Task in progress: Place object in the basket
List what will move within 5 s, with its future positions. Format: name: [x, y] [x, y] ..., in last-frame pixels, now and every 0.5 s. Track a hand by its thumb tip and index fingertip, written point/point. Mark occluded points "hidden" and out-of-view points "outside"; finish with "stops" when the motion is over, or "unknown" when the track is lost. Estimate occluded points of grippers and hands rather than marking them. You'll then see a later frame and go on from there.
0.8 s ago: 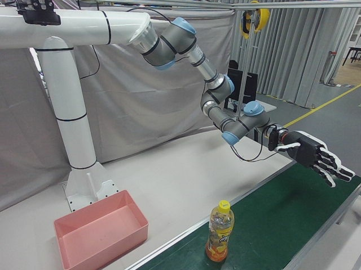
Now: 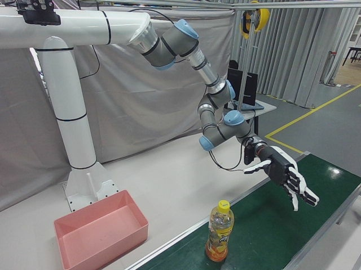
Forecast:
tea bottle with yellow cap: [220, 232] [220, 232] [220, 232] [218, 232] [216, 232] [212, 230] [208, 227] [180, 211] [142, 199] [105, 202] [105, 206]
five-fingered robot hand: [244, 172]/[296, 210] [227, 183]/[279, 228] [209, 194]/[262, 246] [196, 203]/[246, 255] [186, 211]/[230, 259] [188, 221]/[218, 248] [191, 231]/[207, 235] [164, 215]/[176, 220] [128, 201]/[134, 210] [96, 198]/[92, 212] [92, 191]/[87, 213]

